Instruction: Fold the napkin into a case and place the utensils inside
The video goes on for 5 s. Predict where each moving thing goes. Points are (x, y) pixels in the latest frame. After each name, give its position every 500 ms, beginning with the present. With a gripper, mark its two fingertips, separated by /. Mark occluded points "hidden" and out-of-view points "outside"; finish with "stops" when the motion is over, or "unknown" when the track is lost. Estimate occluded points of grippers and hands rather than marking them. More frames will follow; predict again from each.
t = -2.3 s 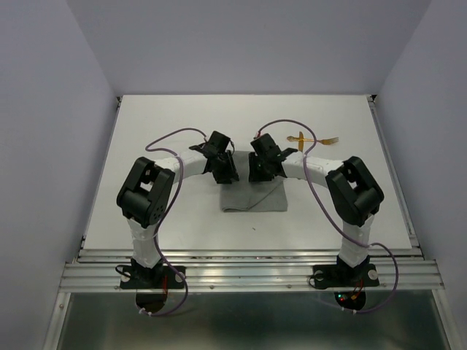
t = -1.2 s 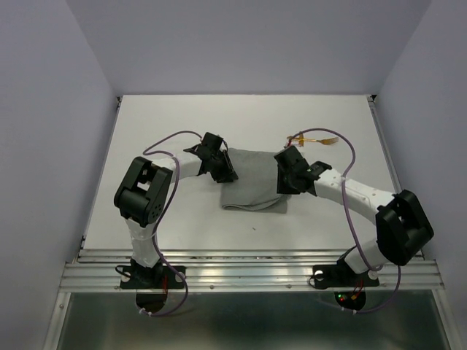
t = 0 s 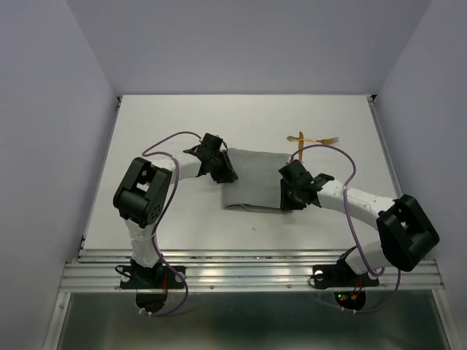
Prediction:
robot's left gripper: (231, 180)/(236, 177) (227, 181)/(232, 178) (221, 182)/(225, 180) (222, 206)/(224, 205) (224, 196)/(225, 195) (225, 209)/(225, 209) (221, 163)/(221, 163) (223, 156)/(223, 156) (219, 156)/(219, 156) (215, 154)/(215, 154) (223, 162)/(223, 162)
robot's right gripper: (282, 207)/(287, 207) (282, 196)/(287, 197) (279, 202)/(283, 202) (278, 198)/(282, 198) (277, 193)/(281, 193) (281, 206)/(284, 206) (279, 164)/(282, 165) (276, 154)/(279, 154) (273, 157)/(276, 157) (277, 147)/(281, 148) (286, 187)/(291, 188)

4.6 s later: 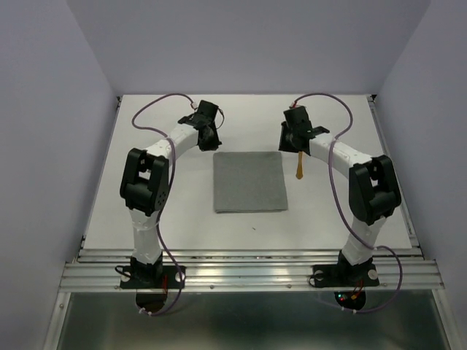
robot's left gripper: (215, 149)/(215, 149) (220, 167)/(220, 167) (211, 167)/(211, 167) (212, 167)/(212, 167) (211, 168)/(211, 168) (202, 166)/(202, 166) (198, 166)/(198, 166) (197, 167)/(197, 167) (196, 168)/(196, 168) (197, 169)/(197, 169) (214, 175)/(214, 175)
robot's right gripper: (281, 148)/(285, 148) (284, 200)/(289, 201) (283, 209)/(287, 210) (284, 206)/(285, 207) (283, 203)/(283, 203) (257, 178)/(257, 178) (242, 163)/(242, 163) (233, 159)/(233, 159) (229, 161)/(229, 161) (229, 163)/(234, 163) (255, 143)/(257, 143)

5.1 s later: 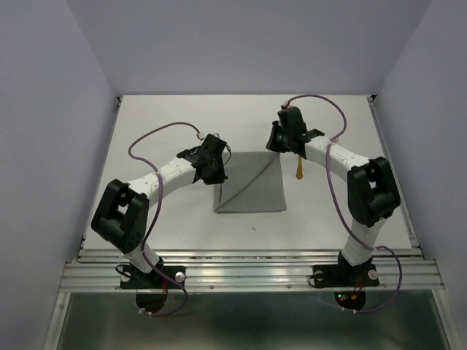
robot's left gripper: (221, 180)/(221, 180) (223, 195)/(223, 195) (224, 192)/(224, 192) (231, 186)/(231, 186) (240, 180)/(240, 180) (249, 175)/(249, 175) (245, 175)/(245, 175) (229, 185)/(229, 185) (222, 202)/(222, 202) (224, 180)/(224, 180) (222, 171)/(222, 171)
robot's right gripper: (266, 147)/(268, 147) (271, 156)/(273, 157) (272, 156)/(273, 157) (260, 169)/(262, 170) (262, 164)/(264, 164) (266, 153)/(268, 153) (269, 153)/(271, 153) (267, 156)/(268, 156) (266, 156)/(267, 156) (272, 149)/(275, 150) (277, 145)/(281, 146)

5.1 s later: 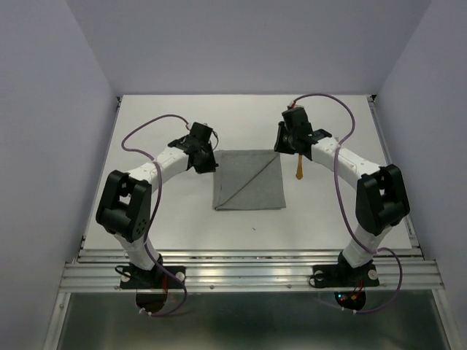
robot's left gripper: (215, 170)/(215, 170) (179, 157)/(179, 157) (179, 159)/(179, 159) (181, 160)/(181, 160) (184, 162)/(184, 162) (184, 166)/(185, 166) (185, 166)/(185, 166) (191, 171)/(191, 171) (198, 181)/(208, 176) (209, 185)/(223, 176) (220, 181)/(232, 173)
robot's right gripper: (274, 148)/(278, 148) (227, 178)/(233, 177) (218, 196)/(223, 194) (233, 210)/(237, 208) (236, 200)/(245, 196) (228, 205)/(238, 199) (227, 209)/(238, 202) (228, 207)/(234, 203) (232, 203)/(233, 203) (236, 202)/(236, 202) (235, 200)/(235, 200)

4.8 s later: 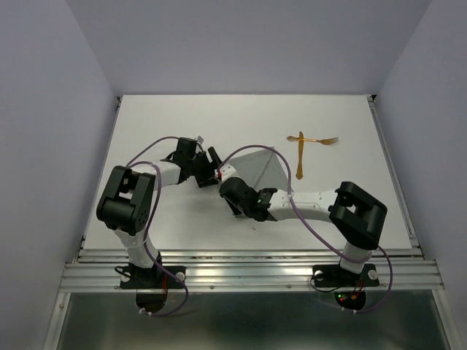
gray cloth napkin: (258, 181) (258, 182) (258, 184) (255, 184) (252, 185) (251, 185) (252, 185) (253, 184) (253, 184) (240, 187) (165, 175)
robot's left gripper: (217, 182)/(230, 173) (224, 179)/(231, 173) (226, 177)/(226, 177) (225, 176)/(225, 176) (224, 174)/(224, 174) (223, 176)/(223, 176) (223, 176)/(223, 176) (223, 176)/(223, 176) (223, 177)/(223, 177) (210, 173)/(210, 173) (150, 148)/(150, 148)
robot's right gripper: (234, 200)/(234, 200) (235, 200)/(235, 200) (236, 200)/(236, 200) (229, 206)/(244, 195) (224, 205)/(238, 197) (224, 204)/(239, 197) (230, 203)/(241, 197) (231, 206)/(240, 202) (235, 205)/(236, 204) (219, 200)/(219, 200) (165, 181)/(165, 181)

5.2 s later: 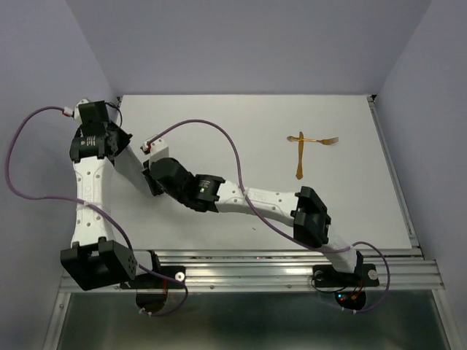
gray cloth napkin: (135, 171) (169, 177) (200, 184) (215, 190) (222, 192) (224, 180) (225, 176) stops
robot's left gripper: (124, 141)/(124, 141) (140, 137)/(140, 137) (216, 158)/(216, 158) (235, 168)/(235, 168) (244, 169)/(244, 169) (245, 161)/(245, 161) (249, 161)/(249, 161) (247, 162)/(259, 163) (250, 154)/(265, 155) (256, 143)/(256, 143) (250, 149)/(250, 149)
robot's right gripper: (145, 179)/(145, 179) (166, 172)/(166, 172) (228, 187)/(228, 187) (245, 199)/(245, 199) (252, 202)/(252, 202) (249, 206)/(255, 206) (257, 209)/(270, 209) (280, 203)/(294, 206) (281, 204)/(295, 206) (279, 201)/(293, 204) (278, 200)/(293, 203)

